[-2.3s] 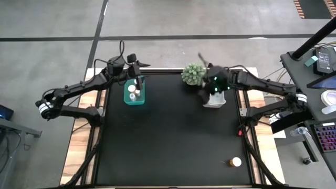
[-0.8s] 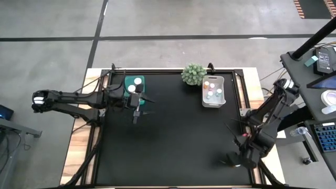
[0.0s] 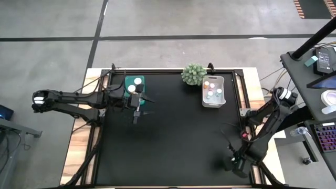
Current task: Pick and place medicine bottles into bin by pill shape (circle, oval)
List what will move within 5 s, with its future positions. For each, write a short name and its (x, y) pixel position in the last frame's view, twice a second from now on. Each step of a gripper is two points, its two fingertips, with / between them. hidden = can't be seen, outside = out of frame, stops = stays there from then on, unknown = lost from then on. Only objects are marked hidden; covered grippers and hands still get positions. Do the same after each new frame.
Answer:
amber pill bottle with white cap: hidden hidden (187, 124) (173, 105) (167, 100) (163, 101) (159, 102) (155, 102) (152, 102) (152, 103) (148, 105)
right gripper: (231, 168)/(227, 160) (224, 161)/(221, 154) (197, 134)/(194, 127) (176, 108)/(175, 101) (169, 103)/(169, 96) (165, 104)/(164, 97) (160, 104)/(160, 98) (156, 104)/(156, 98) (155, 106)/(154, 97) (156, 105)/(155, 95) (159, 108)/(159, 97)

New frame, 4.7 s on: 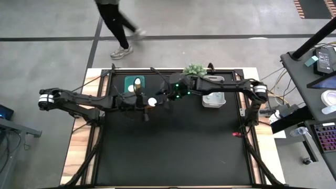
amber pill bottle with white cap: (151, 103) (146, 106) (148, 107) (148, 106) (148, 106) (148, 106) (146, 107) (146, 108) (146, 108) (145, 102) (144, 97)
left gripper: (155, 107)/(155, 103) (151, 111)/(151, 106) (152, 111)/(153, 106) (152, 111)/(153, 106) (152, 110)/(153, 105) (152, 110)/(153, 105) (153, 111)/(153, 105) (152, 111)/(152, 106) (152, 111)/(152, 106) (152, 106)/(151, 99) (151, 101)/(151, 93)
right gripper: (157, 104)/(155, 94) (161, 110)/(161, 99) (153, 110)/(152, 98) (151, 110)/(150, 99) (148, 110)/(148, 101) (148, 109)/(148, 102) (148, 110)/(148, 103) (149, 112)/(149, 103) (156, 114)/(155, 104) (168, 92)/(166, 79) (170, 86)/(169, 75)

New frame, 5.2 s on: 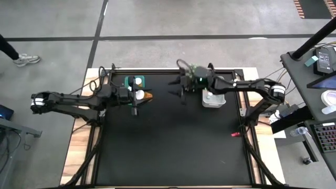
amber pill bottle with white cap: (144, 96) (151, 100) (152, 102) (153, 102) (153, 103) (154, 104) (159, 103) (160, 103) (160, 104) (152, 100) (142, 95)
left gripper: (151, 100)/(151, 92) (159, 105)/(159, 97) (160, 106)/(160, 99) (160, 106)/(160, 99) (160, 107)/(160, 98) (158, 110)/(159, 97) (158, 110)/(158, 97) (160, 110)/(160, 98) (161, 108)/(161, 100) (153, 104)/(154, 98) (144, 100)/(145, 95)
right gripper: (167, 92)/(167, 83) (167, 106)/(167, 97) (159, 109)/(159, 98) (155, 109)/(155, 99) (154, 109)/(154, 100) (155, 109)/(155, 102) (160, 108)/(161, 101) (161, 108)/(161, 101) (161, 108)/(161, 101) (162, 105)/(163, 97) (163, 100)/(165, 91)

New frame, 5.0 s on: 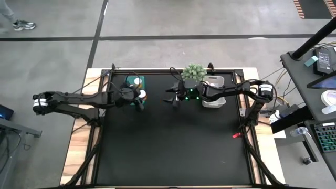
left gripper: (144, 100)/(145, 95) (141, 100)/(143, 94) (142, 99)/(143, 94) (142, 100)/(143, 93) (142, 101)/(144, 91) (143, 101)/(144, 90) (139, 107)/(140, 97) (132, 108)/(133, 101) (129, 106)/(129, 103) (130, 109)/(130, 107) (131, 111)/(131, 108)
right gripper: (163, 100)/(165, 91) (163, 100)/(165, 91) (163, 100)/(165, 91) (163, 100)/(165, 91) (163, 100)/(165, 91) (166, 99)/(168, 89) (180, 99)/(181, 88) (197, 100)/(198, 89) (205, 100)/(208, 91) (211, 102)/(212, 92) (214, 101)/(216, 92)

